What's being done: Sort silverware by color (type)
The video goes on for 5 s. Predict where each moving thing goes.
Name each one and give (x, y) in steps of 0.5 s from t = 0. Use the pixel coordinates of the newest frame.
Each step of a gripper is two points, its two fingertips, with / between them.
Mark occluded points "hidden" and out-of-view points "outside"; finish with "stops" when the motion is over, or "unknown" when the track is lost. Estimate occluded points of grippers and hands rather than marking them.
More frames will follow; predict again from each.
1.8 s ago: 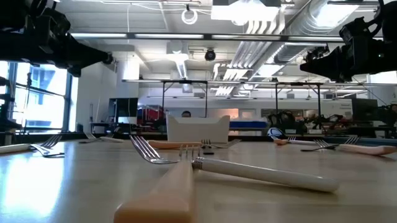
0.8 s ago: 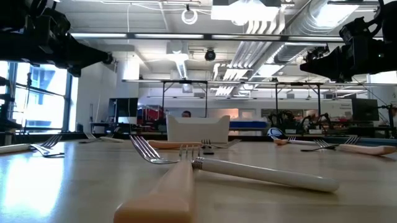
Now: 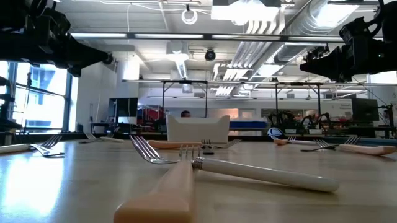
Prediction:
peach-handled fork: (279, 141) (279, 141) (279, 141) (279, 141) (279, 141) (279, 141) (279, 141) (279, 141) (283, 141) (287, 139) (288, 130)
robot's right gripper: (301, 69)/(301, 69) (300, 69)/(300, 69) (300, 60)/(300, 60) (292, 41)/(292, 41) (279, 77)/(279, 77) (275, 101)/(279, 103) (277, 132)/(288, 134) (280, 144)/(292, 146) (285, 145)/(291, 145) (288, 144)/(291, 144) (286, 133)/(289, 134)

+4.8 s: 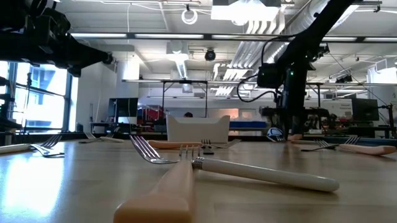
peach-handled fork: (288, 138) (287, 119) (261, 102) (215, 85) (209, 102) (205, 117) hidden hidden hidden hidden hidden
robot's right gripper: (287, 141)/(290, 141) (284, 118)/(287, 118) (256, 101)/(258, 102) (207, 85)/(209, 86) (202, 107)/(204, 107) (200, 117)/(202, 117) (200, 124)/(203, 124) (205, 112)/(208, 112) (214, 98)/(214, 98) (247, 59)/(247, 59) (253, 48)/(253, 48)

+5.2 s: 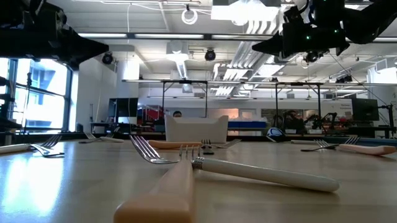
all-metal silver fork: (47, 151) (47, 151) (47, 151) (47, 151) (47, 151) (47, 151) (47, 151) (47, 151) (47, 151) (46, 150) (62, 141)
robot's left gripper: (110, 48)/(110, 48) (109, 33)/(109, 33) (118, 46)/(118, 46) (117, 50)/(117, 50) (114, 40)/(114, 40) (134, 25)/(134, 25) (134, 71)/(133, 68) (86, 111)/(73, 110) (52, 144)/(33, 144) (46, 152)/(32, 153) (59, 145)/(59, 145)
robot's right gripper: (252, 48)/(252, 48) (252, 51)/(252, 51) (252, 53)/(252, 53) (252, 54)/(252, 54) (253, 58)/(253, 58) (255, 62)/(255, 62) (255, 62)/(255, 62) (255, 66)/(255, 66) stops

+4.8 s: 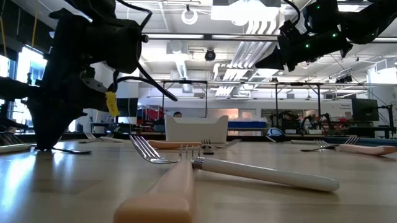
all-metal silver fork: (45, 147) (69, 117) (66, 85) hidden hidden hidden hidden hidden hidden hidden hidden
robot's left gripper: (43, 152)/(42, 152) (78, 124)/(78, 124) (14, 44)/(13, 44) outside outside outside outside outside outside (25, 71)/(25, 71) (171, 88)/(171, 88)
robot's right gripper: (255, 66)/(255, 66) (255, 66)/(255, 66) (255, 67)/(255, 67) (256, 70)/(256, 70) (255, 72)/(255, 72) (254, 71)/(254, 71) (254, 71)/(254, 71) (254, 71)/(254, 71) (254, 71)/(254, 71) (254, 69)/(254, 69) (270, 58)/(270, 58)

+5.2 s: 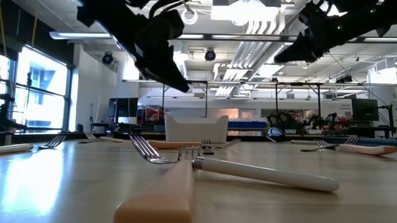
white-handled fork: (239, 168) (239, 168) (239, 168) (239, 168) (241, 168) (246, 168) (251, 168) (253, 167) (245, 160) (300, 100) (360, 45)
robot's left gripper: (190, 90)/(190, 90) (183, 97)/(183, 97) (175, 100)/(175, 100) (175, 98)/(175, 98) (175, 97)/(175, 97) (174, 97)/(174, 97) (174, 96)/(174, 96) (172, 93)/(172, 93) stops
robot's right gripper: (275, 60)/(275, 60) (275, 82)/(275, 82) (255, 81)/(255, 81) (213, 117)/(217, 123) (209, 151)/(216, 153) (213, 167)/(220, 167) (224, 175)/(228, 173) (228, 175)/(231, 171) (239, 174)/(239, 173) (281, 102)/(280, 102) outside

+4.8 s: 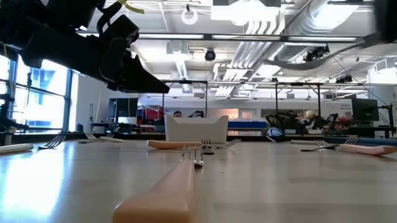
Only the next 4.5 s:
robot's left gripper: (170, 91)/(170, 91) (169, 91)/(169, 91) (169, 90)/(169, 90) (169, 91)/(169, 91) (184, 97)/(184, 97) (187, 100)/(187, 100) (184, 105)/(186, 103) (191, 122)/(194, 120) (185, 138)/(187, 139) (178, 146)/(179, 147)
robot's right gripper: outside outside outside outside outside (323, 41)/(323, 41) (269, 33)/(269, 33) (257, 36)/(257, 36) (253, 32)/(253, 32) (253, 34)/(253, 34)

